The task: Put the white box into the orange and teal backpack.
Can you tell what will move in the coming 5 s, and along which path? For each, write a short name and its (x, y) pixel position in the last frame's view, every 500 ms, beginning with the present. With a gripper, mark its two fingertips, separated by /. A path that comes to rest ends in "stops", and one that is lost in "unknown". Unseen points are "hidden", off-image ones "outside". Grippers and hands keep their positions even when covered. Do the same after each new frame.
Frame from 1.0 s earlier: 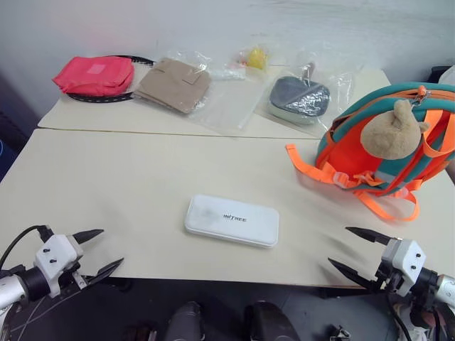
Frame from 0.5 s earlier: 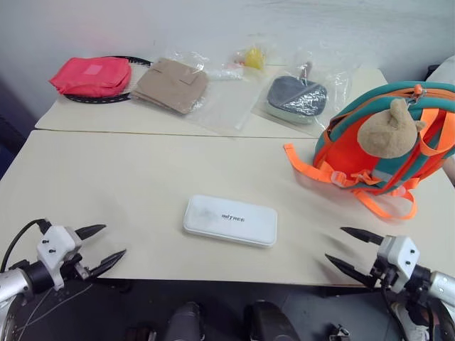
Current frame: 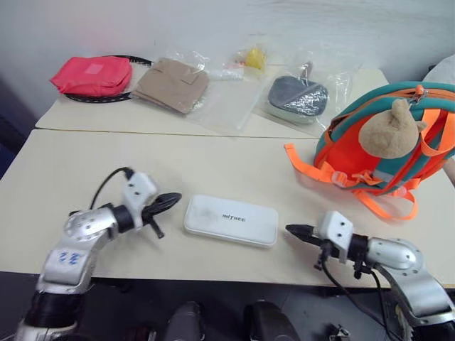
white box: (232, 221) (236, 221) (239, 219) (240, 218) (240, 217) (232, 207) (215, 186) (201, 178) (177, 168) (149, 152) (149, 144)
orange and teal backpack: (392, 141) (392, 141) (392, 141) (392, 141) (392, 141) (392, 141) (392, 141) (391, 142) (374, 145) (315, 153) (294, 171)
tan plush zipper charm: (390, 133) (390, 133) (390, 133) (390, 133) (390, 133) (390, 133) (390, 133) (377, 128) (330, 118) (254, 131) (254, 173)
left gripper: (181, 195)/(181, 197) (193, 202)/(195, 204) (181, 204)/(184, 207) (175, 218)/(178, 215) (204, 218)/(210, 209) (211, 210)/(217, 202) (192, 198)/(196, 191) (181, 192)/(184, 187) (162, 183)/(165, 178) (138, 170)/(140, 164) (136, 166)/(138, 160)
right gripper: (286, 226)/(286, 228) (282, 224)/(282, 226) (290, 215)/(290, 218) (291, 215)/(291, 217) (284, 215)/(284, 217) (315, 212)/(308, 217) (396, 204)/(370, 217) (401, 173)/(376, 187) (323, 160)/(317, 166) (256, 183)/(251, 188) (278, 210)/(274, 214)

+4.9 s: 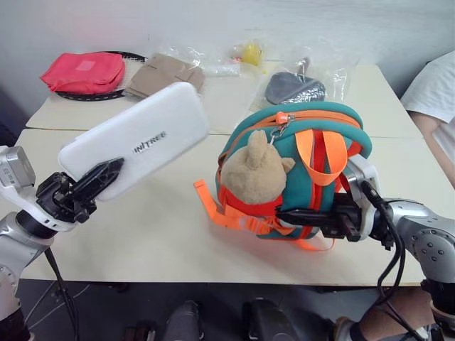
white box: (135, 141) (204, 156) (274, 170) hidden hidden hidden hidden hidden hidden hidden hidden
orange and teal backpack: (293, 170) (300, 173) (307, 175) (299, 173) (291, 170) (290, 171) (284, 168) (277, 178) (290, 158) (284, 152) (278, 147)
tan plush zipper charm: (254, 171) (255, 179) (257, 186) (253, 187) (249, 185) (268, 185) (209, 134) (208, 186) (211, 166) (203, 168) (196, 171)
left gripper: (122, 166)/(124, 159) (193, 166)/(195, 166) (264, 165)/(267, 173) (247, 164)/(248, 186) (221, 164)/(218, 205) (262, 162)/(259, 209) (197, 126)/(201, 143) (198, 183)/(202, 196) (200, 161)/(205, 174) (193, 164)/(198, 176) (186, 167)/(191, 177)
right gripper: (279, 209)/(275, 214) (275, 212)/(272, 217) (271, 216)/(268, 220) (268, 211)/(265, 215) (263, 205)/(260, 210) (262, 206)/(259, 210) (262, 205)/(259, 210) (261, 210)/(258, 214) (272, 185)/(268, 189) (275, 176)/(271, 180) (278, 166)/(275, 171)

